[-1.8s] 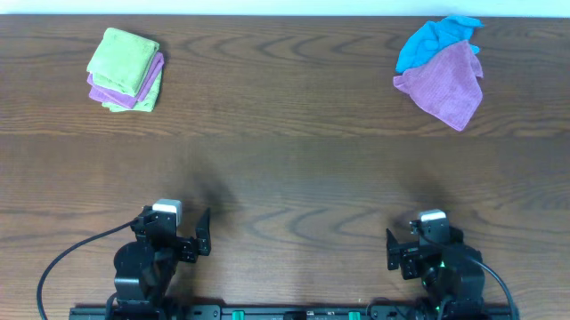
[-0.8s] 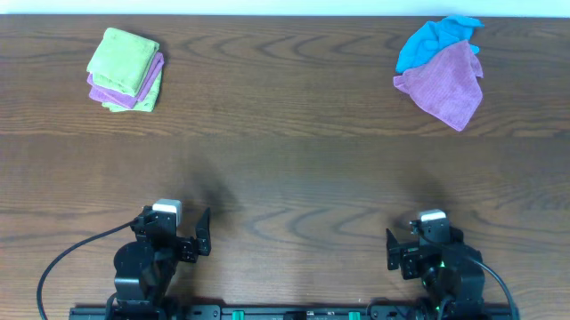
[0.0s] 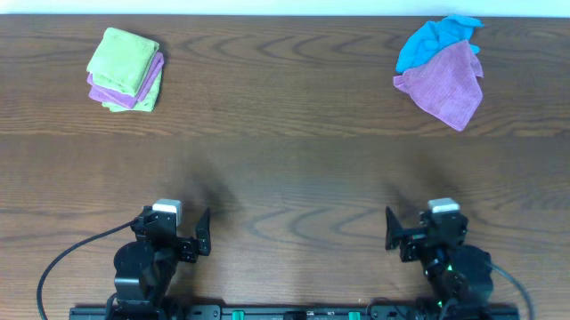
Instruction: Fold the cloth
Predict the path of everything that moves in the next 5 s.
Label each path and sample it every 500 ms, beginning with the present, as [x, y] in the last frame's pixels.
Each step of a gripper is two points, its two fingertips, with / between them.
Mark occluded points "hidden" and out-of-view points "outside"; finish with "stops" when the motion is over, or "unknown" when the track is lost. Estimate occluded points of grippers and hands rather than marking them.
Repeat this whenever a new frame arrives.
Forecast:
purple cloth with white tag: [444, 84] [444, 84] [444, 84] [444, 84] [444, 84] [444, 84] [444, 84] [439, 82] [435, 80] [389, 97] [308, 159]
robot's right gripper: [388, 207]/[433, 201] [402, 180]/[438, 188] [409, 148]/[442, 167] [439, 106]/[471, 130] [459, 100]/[490, 126] [450, 94]/[479, 119] [445, 97]/[475, 121] [450, 109]/[466, 122] [441, 108]/[441, 108] [393, 79]/[393, 79] [296, 129]/[296, 129]

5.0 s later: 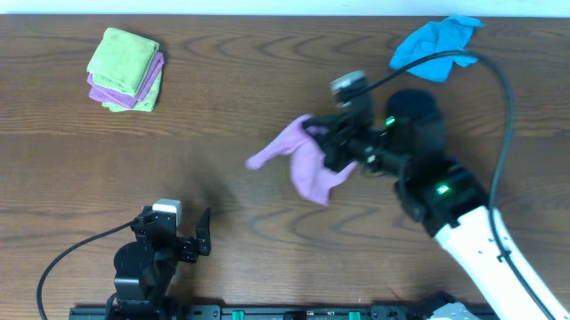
purple cloth with white tag: [308, 159] [289, 162] [314, 154] [335, 148] [335, 148] [335, 148] [358, 141] [372, 137] stops
robot's right gripper: [296, 129]/[296, 129] [339, 122]/[339, 122] [355, 128]/[392, 135] [332, 135]/[363, 124] [330, 141]/[355, 126] [339, 131]/[340, 131] [388, 107]/[388, 107] [408, 120]/[443, 141] [388, 116]/[414, 120] [360, 160]/[387, 152] [377, 169]/[381, 167]

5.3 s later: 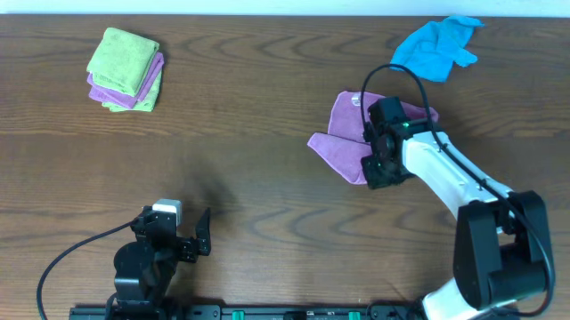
purple cloth with white tag: [372, 137] [343, 161] [315, 184] stops
robot's left gripper: [169, 202]/[210, 211] [169, 202]/[210, 211] [169, 202]/[210, 211] [169, 202]/[210, 211] [172, 201]/[212, 210] [210, 205]/[238, 222] [224, 195]/[244, 218] [257, 165]/[282, 181] [275, 130]/[291, 137] [281, 136]/[282, 136] [278, 134]/[279, 135]
robot's right gripper: [381, 181]/[381, 181] [337, 207]/[337, 207] [258, 232]/[270, 226] [303, 191]/[309, 190] [361, 197]/[361, 197] [376, 252]/[376, 252] [369, 233]/[369, 233] [395, 217]/[395, 217] [422, 210]/[422, 210] stops

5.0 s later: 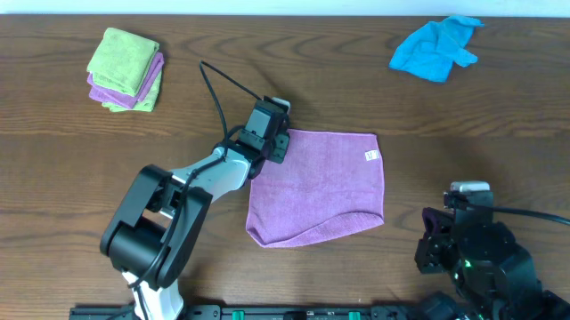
purple cloth with white tag: [315, 184] [302, 171] [280, 149] [279, 149] [278, 148] [277, 150] [275, 154] [275, 155] [275, 155] [274, 158] [273, 161]
robot's left gripper: [278, 134]/[279, 134] [272, 128]/[273, 128] [233, 101]/[234, 101] [231, 85]/[236, 87] [238, 136]/[240, 136] [245, 134]/[247, 134] stops
robot's right gripper: [424, 211]/[424, 211] [424, 211]/[424, 211] [426, 212]/[426, 212] [375, 166]/[375, 166] [333, 164]/[333, 164] [334, 160]/[334, 160] [328, 182]/[328, 182] [320, 185]/[320, 185] [316, 193]/[329, 191] [315, 209]/[322, 208] [318, 226]/[321, 225]

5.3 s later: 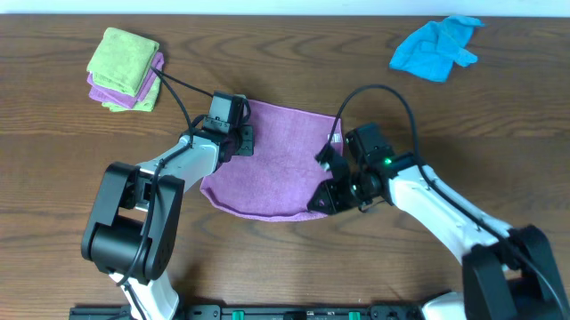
robot's left gripper: [245, 135]/[246, 135] [245, 135]/[246, 135] [245, 135]/[246, 135] [245, 135]/[246, 136] [245, 136]/[246, 136] [245, 136]/[246, 136] [244, 138]/[246, 138] [216, 147]/[220, 147] [207, 187]/[219, 187] [211, 195]/[225, 194] [212, 198]/[225, 197]
robot's right gripper: [308, 206]/[312, 205] [300, 216]/[302, 216] [313, 236]/[313, 236] [308, 209]/[308, 209] [325, 205]/[325, 205] [323, 230]/[323, 230] [323, 231]/[323, 231] [320, 228]/[320, 228] [323, 224]/[333, 223] [326, 228]/[342, 227] [321, 227]/[336, 228]

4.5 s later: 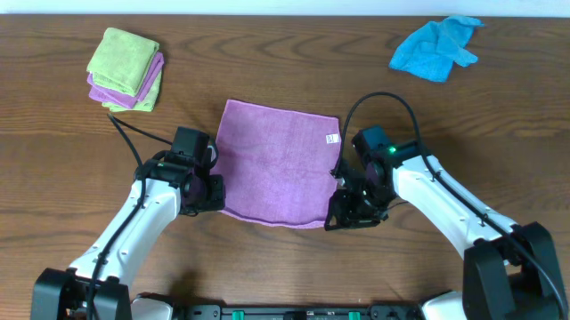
purple cloth with white tag: [274, 165] [274, 165] [274, 165] [274, 165] [274, 165] [274, 165] [274, 165] [274, 165] [275, 165] [276, 161] [279, 153]
robot's left gripper: [211, 195]/[225, 194] [212, 198]/[225, 197] [216, 198]/[223, 197] [219, 198]/[220, 198] [219, 198]/[220, 198] [219, 198]/[220, 198] [219, 198]/[220, 198] [219, 198]/[220, 198] [219, 198]/[220, 198] [218, 200]/[219, 200] [222, 170]/[223, 170]
robot's right gripper: [326, 228]/[342, 227] [321, 227]/[336, 228] [315, 226]/[330, 229] [321, 228]/[325, 229] [312, 215]/[327, 218] [322, 219]/[335, 217] [315, 212]/[328, 207] [313, 218]/[326, 211] [324, 217]/[324, 217] [326, 214]/[326, 214] [335, 188]/[335, 188]

